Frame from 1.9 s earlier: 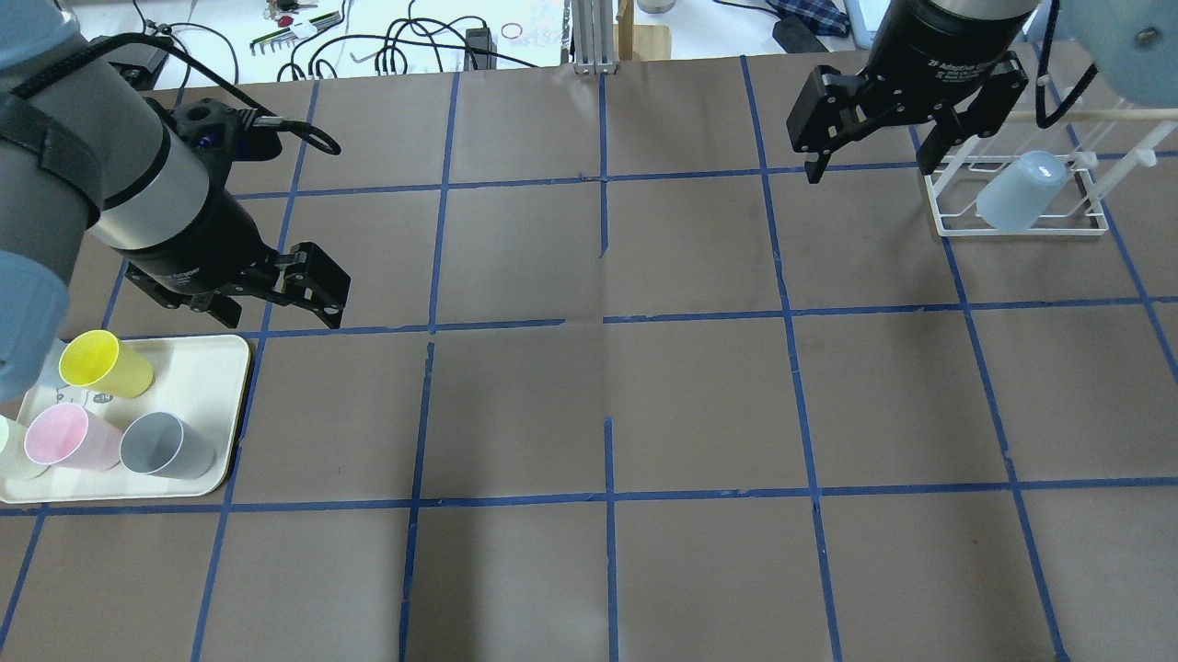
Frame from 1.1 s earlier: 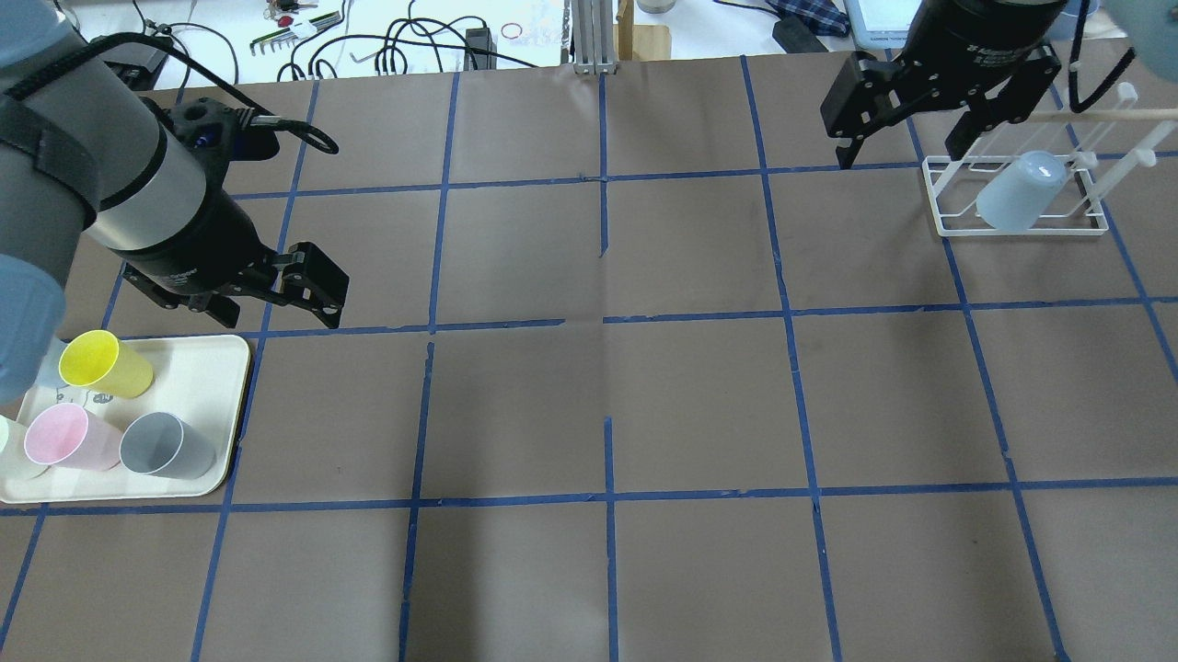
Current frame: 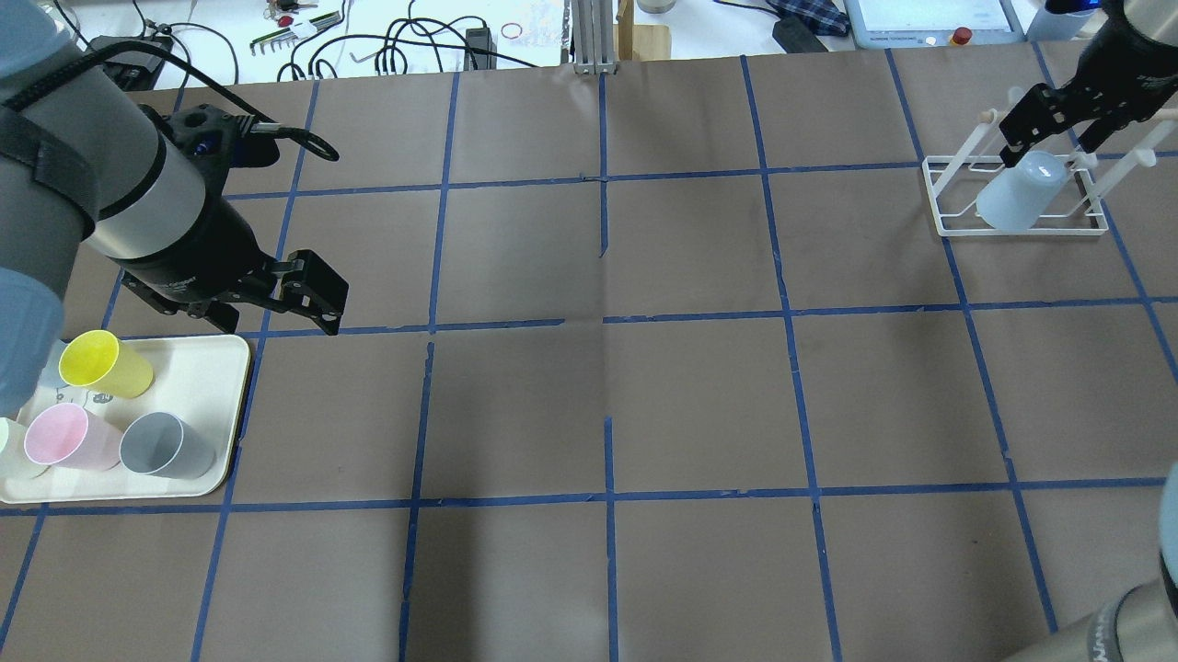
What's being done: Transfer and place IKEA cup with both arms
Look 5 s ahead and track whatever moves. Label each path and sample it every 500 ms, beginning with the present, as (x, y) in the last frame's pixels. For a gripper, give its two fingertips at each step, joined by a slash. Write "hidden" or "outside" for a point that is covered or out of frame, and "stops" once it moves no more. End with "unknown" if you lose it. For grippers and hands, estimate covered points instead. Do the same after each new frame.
light blue cup: (1020, 191) (1020, 191) (1020, 191) (1020, 191) (1022, 190) (1037, 175) (1053, 155) (986, 173) (870, 190) (781, 190) (741, 154)
robot's left gripper: (238, 323)/(331, 324) (238, 322)/(331, 323) (234, 319)/(328, 320) (231, 318)/(326, 318) (231, 324)/(326, 323) (233, 325)/(327, 325) (233, 323)/(327, 322) (240, 311)/(330, 303) (255, 282)/(321, 245) (330, 231)/(364, 165) (378, 182)/(376, 84)
robot's right gripper: (1009, 159)/(1082, 146) (1018, 170)/(1086, 156) (1004, 181)/(1069, 168) (999, 183)/(1062, 170) (1007, 181)/(1052, 172) (1023, 163)/(1071, 152) (1040, 138)/(1095, 124) (967, 155)/(1029, 142) (843, 170)/(904, 171) (757, 160)/(807, 189) (743, 105)/(774, 168)

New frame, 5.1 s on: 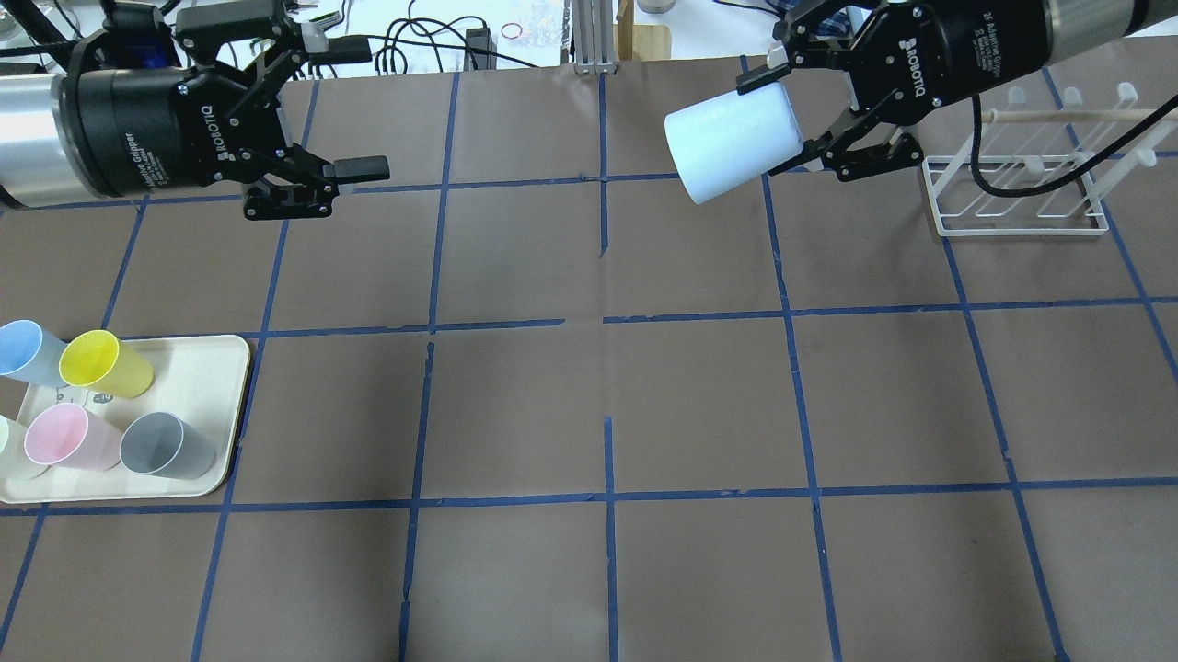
light blue cup: (733, 142) (706, 115) (655, 119) (594, 133) (539, 145) (539, 143) (539, 142) (538, 139) (535, 134) (532, 138) (499, 176)
robot's left gripper: (390, 162)/(373, 54) (439, 142)/(402, 28) (475, 128)/(437, 12) (482, 114)/outside (491, 122)/(449, 4) (496, 136)/(454, 15) (499, 146)/(457, 22) (506, 121)/(482, 47) (505, 101)/(495, 67) (502, 92)/(501, 88) (482, 136)/(482, 132)
robot's right gripper: (736, 90)/(762, 162) (715, 60)/(731, 148) (669, 66)/(686, 156) (592, 87)/(616, 178) (552, 88)/(577, 182) (549, 87)/(574, 180) (552, 88)/(576, 178) (550, 89)/(574, 179) (544, 83)/(575, 192) (549, 64)/(585, 194) (586, 42)/(619, 169)

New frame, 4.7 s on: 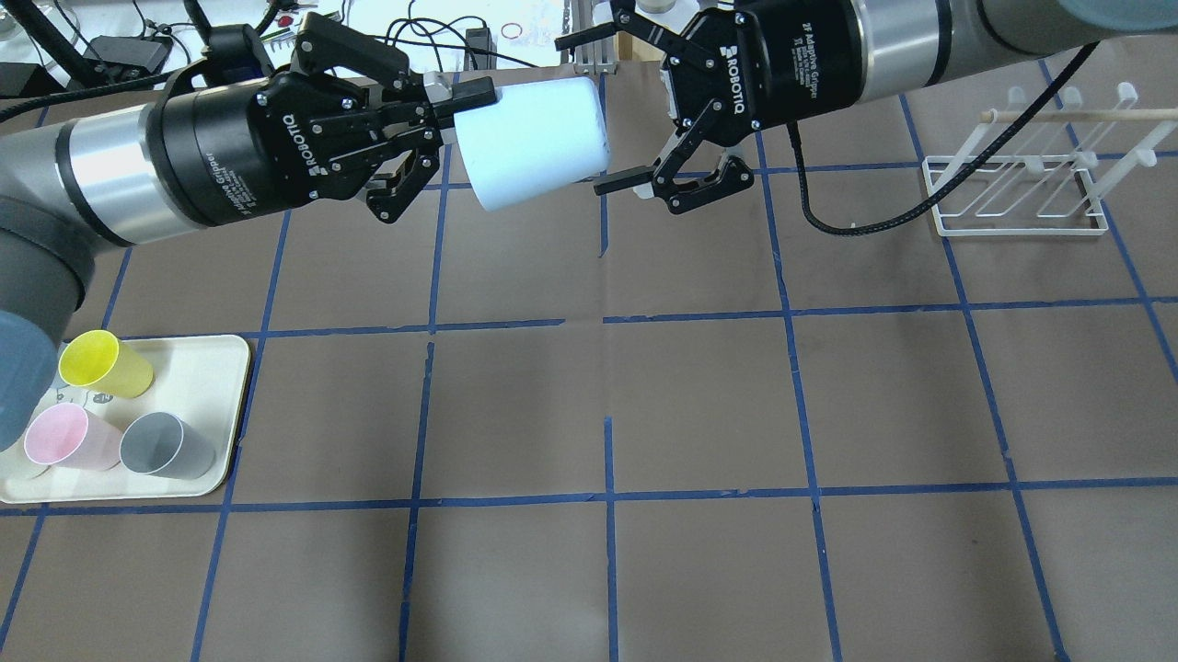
light blue cup: (530, 142) (460, 205) (328, 264) (220, 315) (168, 318) (158, 333) (163, 350) (177, 364) stops
robot's left gripper: (498, 101)/(497, 96) (441, 160)/(441, 156) (334, 222)/(336, 220) (238, 297)/(240, 297) (184, 306)/(187, 306) (176, 324)/(178, 324) (184, 343)/(186, 343) (193, 353)/(195, 353) (185, 352)/(205, 355) (132, 306)/(203, 308) (162, 240)/(247, 247)
robot's right gripper: (558, 51)/(592, 181) (623, 74)/(664, 186) (703, 192)/(774, 253) (779, 238)/(868, 265) (796, 217)/(891, 232) (811, 178)/(909, 188) (817, 168)/(916, 173) (813, 172)/(913, 172) (810, 156)/(909, 154) stops

